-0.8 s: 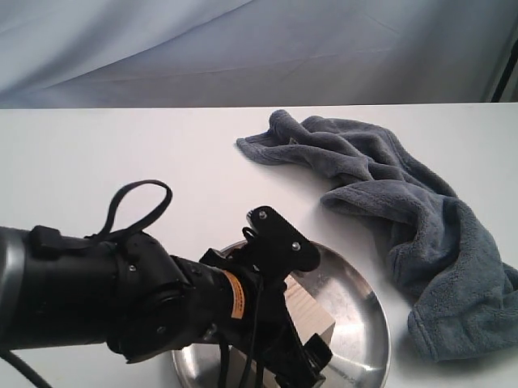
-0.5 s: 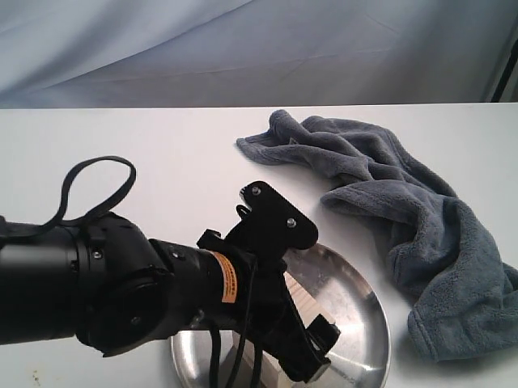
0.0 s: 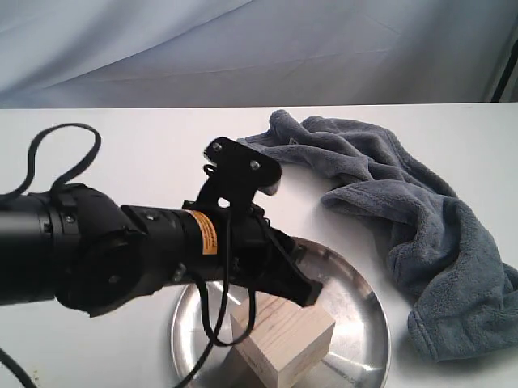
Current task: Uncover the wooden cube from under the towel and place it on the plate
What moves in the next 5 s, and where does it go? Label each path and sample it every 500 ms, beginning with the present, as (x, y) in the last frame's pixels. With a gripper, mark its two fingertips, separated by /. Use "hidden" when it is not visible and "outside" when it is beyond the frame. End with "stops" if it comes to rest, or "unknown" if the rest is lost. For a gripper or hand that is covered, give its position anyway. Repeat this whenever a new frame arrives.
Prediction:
robot's left gripper: (280, 245)/(307, 261) (183, 203)/(183, 203) (65, 241)/(65, 241) outside outside outside outside outside outside outside outside

